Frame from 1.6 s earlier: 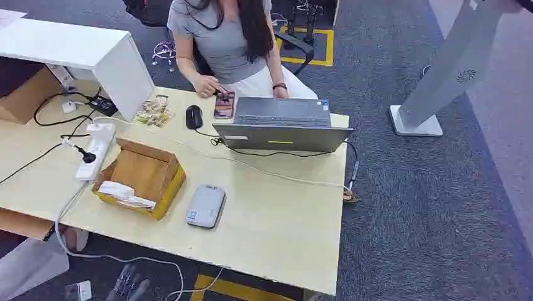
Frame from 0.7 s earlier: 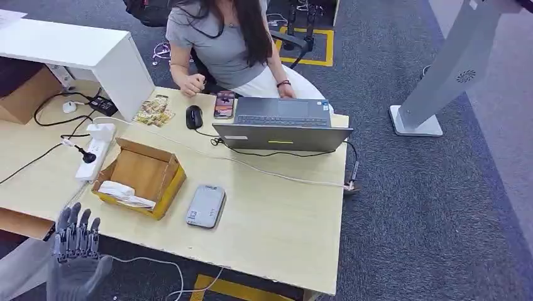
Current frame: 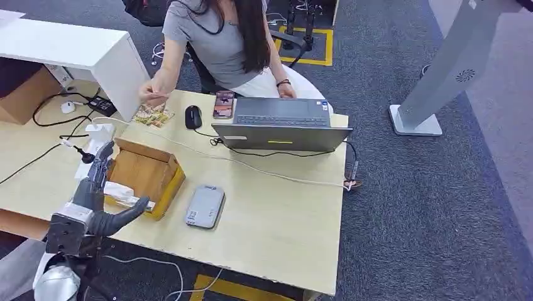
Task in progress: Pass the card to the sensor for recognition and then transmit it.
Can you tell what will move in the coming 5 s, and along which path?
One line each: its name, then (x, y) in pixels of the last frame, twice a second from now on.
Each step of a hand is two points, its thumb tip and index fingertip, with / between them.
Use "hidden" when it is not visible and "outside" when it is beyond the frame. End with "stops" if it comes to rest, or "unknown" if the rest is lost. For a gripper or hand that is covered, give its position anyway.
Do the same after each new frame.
yellow patterned card: (156, 96) (144, 109) (132, 121) (121, 133) (113, 121) (117, 122) (172, 153) (199, 162) (207, 175) (205, 195) (206, 194)
gray robot hand: (147, 200)/(112, 144) (141, 182)/(110, 126) (134, 165)/(108, 107) (127, 147)/(106, 89) (112, 124)/(112, 114) (114, 126)/(113, 116) (172, 155)/(174, 147) (198, 164)/(201, 155) (206, 175)/(208, 167) (206, 196)/(210, 187) (206, 194)/(209, 185)
human hand on the left: (157, 94)/(166, 96) (146, 104)/(150, 106) (135, 115)/(135, 116) (124, 126)/(119, 126) (122, 121)/(124, 129) (214, 91)/(225, 99) (213, 88)/(223, 95) (214, 86)/(219, 91) (213, 88)/(219, 93) (214, 88)/(218, 93) (219, 89)/(220, 101)
bystander's hand: outside outside outside outside outside outside outside outside outside (157, 24)/(154, 31) (154, 37)/(150, 42)

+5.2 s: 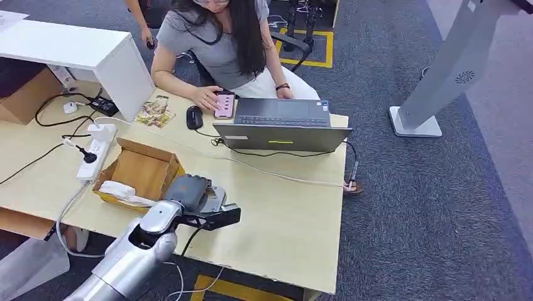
yellow patterned card: (207, 193) (178, 146) (155, 109) hidden hidden hidden (154, 106) stops
gray robot hand: (206, 194)/(209, 184) (177, 149)/(179, 138) (156, 117)/(157, 100) (166, 132)/(165, 95) (170, 156)/(168, 107) (166, 193)/(164, 142) (162, 230)/(159, 178) (142, 231)/(136, 181) (128, 225)/(119, 176) (128, 219)/(117, 171) (129, 216)/(117, 168)
human hand on the left: (222, 89)/(221, 104) (188, 100)/(193, 112) (160, 106)/(168, 115) (158, 96)/(157, 103) (163, 93)/(156, 97) (180, 99)/(171, 104) (197, 105)/(185, 110) (201, 109)/(194, 115) (201, 109)/(195, 117) (197, 53)/(192, 47) outside
bystander's hand: (153, 42)/(148, 47) (158, 37)/(154, 42) (162, 34)/(158, 39) (163, 34)/(159, 39) (164, 33)/(161, 38) stops

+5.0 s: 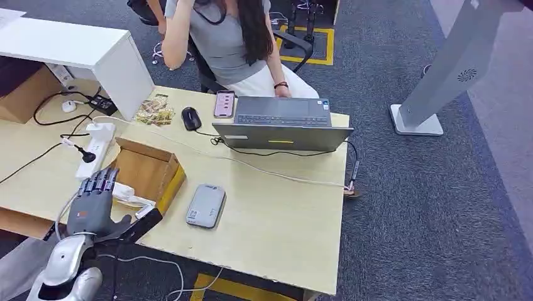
yellow patterned card: hidden hidden hidden hidden hidden hidden hidden (141, 199) (140, 180) (138, 148) (137, 124)
gray robot hand: (129, 216)/(117, 168) (130, 214)/(118, 166) (132, 213)/(121, 167) (134, 214)/(123, 168) (140, 215)/(131, 169) (143, 215)/(135, 169) (143, 212)/(137, 174) (142, 204)/(140, 186) (139, 182)/(139, 172) (137, 150)/(137, 140) (135, 126)/(134, 116)
human hand on the left: outside (215, 89)/(221, 93) (212, 91)/(217, 97) (220, 88)/(224, 101) (222, 87)/(226, 103) (211, 87)/(213, 101) (202, 87)/(203, 99) (202, 87)/(204, 98) (198, 88)/(200, 99) (191, 90)/(194, 101) (159, 107)/(165, 118)

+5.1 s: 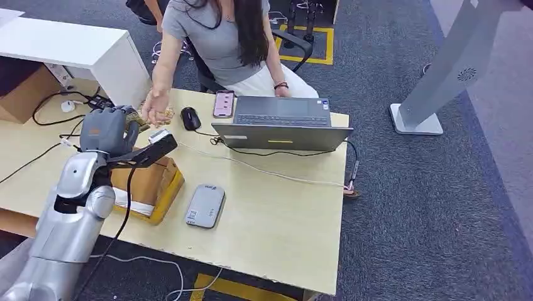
yellow patterned card: (137, 121) (129, 102) (118, 78) (116, 76) (116, 77) (114, 84) (109, 95) (163, 126) (167, 128) stops
gray robot hand: (134, 124)/(133, 113) (129, 105)/(129, 94) (120, 83)/(119, 69) (118, 81)/(117, 67) (119, 82)/(118, 67) (124, 111)/(115, 88) (132, 160)/(109, 123) (114, 175)/(57, 126) (111, 174)/(51, 126) (97, 176)/(26, 133) outside
human hand on the left: (145, 115)/(153, 126) (134, 105)/(139, 120) (124, 81)/(124, 101) (122, 78)/(122, 100) (122, 79)/(123, 102) (119, 84)/(116, 106) (112, 93)/(103, 112) (164, 120)/(159, 126) (207, 99)/(205, 114) (214, 98)/(214, 115) (215, 99)/(215, 116)

